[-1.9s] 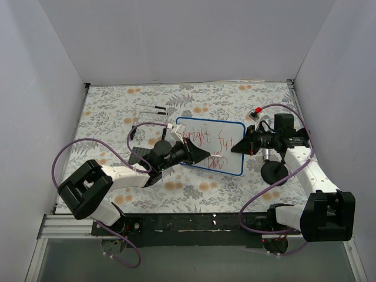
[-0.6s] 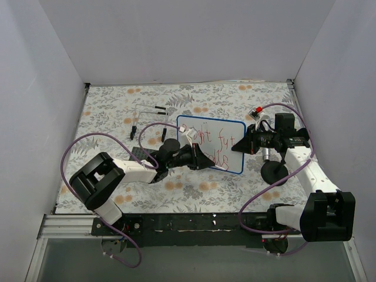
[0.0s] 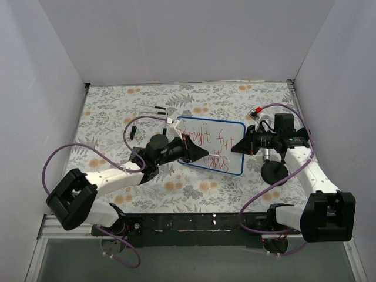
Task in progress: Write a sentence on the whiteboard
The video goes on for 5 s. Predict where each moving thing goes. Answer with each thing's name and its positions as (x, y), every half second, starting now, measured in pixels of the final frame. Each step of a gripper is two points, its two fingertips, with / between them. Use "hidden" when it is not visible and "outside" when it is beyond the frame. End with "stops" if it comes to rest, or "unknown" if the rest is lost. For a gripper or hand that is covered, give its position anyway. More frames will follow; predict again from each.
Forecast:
blue-framed whiteboard: (211, 145) (211, 147) (212, 148) (214, 143) (214, 136) (214, 132) (212, 130) (202, 122) (171, 102) (160, 96) (152, 108)
white marker pen: (207, 154) (183, 139) (173, 133) (172, 141) (172, 150) (172, 155) (172, 154) (169, 148) (161, 137) stops
robot's left gripper: (207, 152)/(208, 152) (182, 136)/(183, 136) (171, 131)/(172, 131) (169, 144)/(170, 144) (170, 147)/(171, 148) (170, 151)/(170, 152) (170, 152)/(170, 153) (168, 144)/(169, 145) (157, 134)/(158, 134) stops
robot's right gripper: (231, 148)/(232, 148) (232, 149)/(232, 149) (233, 151)/(234, 150) (237, 141)/(237, 141) (240, 139)/(240, 139) (240, 133)/(240, 133) (240, 133)/(240, 133) (229, 123)/(230, 123) (193, 103)/(193, 102) (181, 99)/(181, 98) (172, 112)/(172, 112)

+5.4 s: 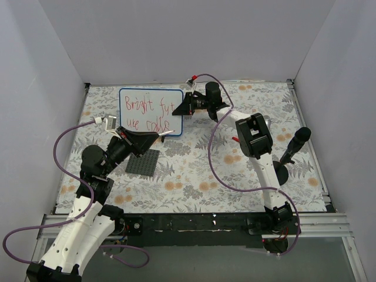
white marker pen: (160, 135) (160, 136) (160, 136) (162, 144) (163, 148) (164, 150) (164, 153) (169, 160) (182, 168) (190, 171) (193, 172)
red marker cap: (236, 139) (236, 139) (236, 139) (236, 139) (236, 139) (236, 139) (236, 140) (234, 147) (222, 169) (211, 173) (211, 173)
robot's left gripper: (156, 132)/(157, 133) (157, 133)/(158, 134) (156, 133)/(157, 134) (159, 141)/(160, 142) (160, 146)/(161, 147) (161, 148)/(162, 149) (161, 150)/(162, 150) (167, 157)/(167, 157) (181, 167)/(181, 167) (189, 168)/(190, 168) (192, 168)/(192, 168)
robot's right gripper: (173, 113)/(173, 113) (175, 118)/(178, 116) (184, 115)/(189, 110) (209, 126)/(215, 115) (233, 137)/(238, 129) (237, 141)/(241, 136) (235, 141)/(237, 137) (233, 148)/(233, 148) (219, 171)/(219, 170) (211, 173)/(211, 172) (210, 173)/(210, 173)

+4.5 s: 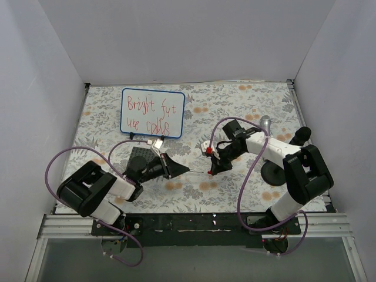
white marker pen: (190, 171) (193, 172) (194, 172) (194, 172) (195, 172) (196, 172) (200, 172) (203, 172) (205, 174) (203, 172) (201, 171)
robot's left gripper: (189, 168)/(189, 168) (192, 168)/(192, 168) (193, 167)/(193, 168) (193, 168)/(194, 168) (193, 168)/(194, 168) (194, 169)/(195, 169) (197, 169)/(198, 169) (205, 170)/(206, 170) (205, 171)/(206, 172) (202, 169)/(203, 169) (201, 169)/(202, 169)
robot's right gripper: (211, 173)/(211, 172) (210, 173)/(210, 173) (210, 174)/(210, 173) (210, 174)/(210, 174) (210, 174)/(210, 174) (210, 174)/(210, 174) (209, 174)/(209, 173) (213, 174)/(213, 174) (209, 176)/(208, 170) (212, 180)/(211, 172) (212, 175)/(211, 172)

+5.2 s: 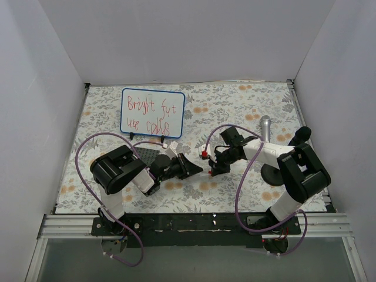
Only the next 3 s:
white marker pen: (201, 170) (206, 170) (213, 172) (212, 170) (210, 164) (219, 163) (221, 159)
red marker cap: (213, 173) (218, 173) (225, 175) (223, 171) (221, 168) (232, 166) (234, 161)
robot's left gripper: (201, 169)/(202, 169) (207, 169)/(208, 169) (216, 172)/(216, 171) (214, 170)/(216, 169) (197, 159)/(205, 158) (155, 133)/(172, 132) (144, 135)/(163, 135)
robot's right gripper: (211, 174)/(211, 173) (215, 173)/(215, 173) (223, 176)/(223, 176) (221, 175)/(221, 175) (220, 168)/(220, 168) (232, 170)/(234, 163) (244, 128)/(258, 111)

